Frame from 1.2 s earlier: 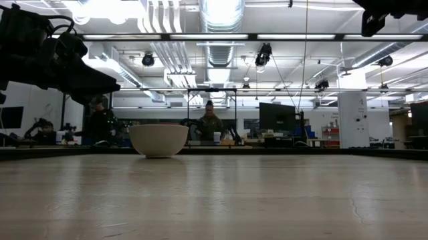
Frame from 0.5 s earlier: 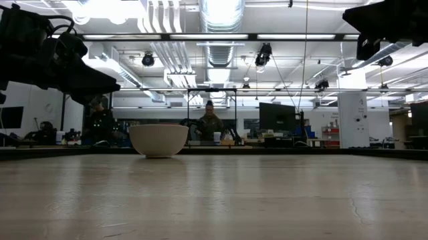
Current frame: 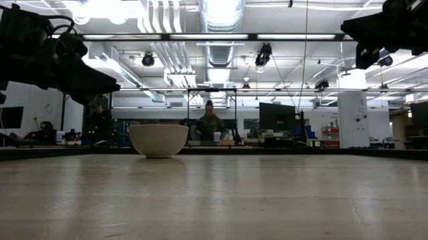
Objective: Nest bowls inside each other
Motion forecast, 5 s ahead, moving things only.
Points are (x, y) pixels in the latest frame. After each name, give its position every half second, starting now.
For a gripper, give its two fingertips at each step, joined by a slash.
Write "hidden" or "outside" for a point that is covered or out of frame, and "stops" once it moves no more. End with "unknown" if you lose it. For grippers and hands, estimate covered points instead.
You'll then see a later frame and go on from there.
robot's right gripper: (342, 31)/(341, 34) (340, 38)/(338, 40) (337, 47)/(336, 50) (337, 60)/(335, 62) (335, 65)/(334, 67) stops

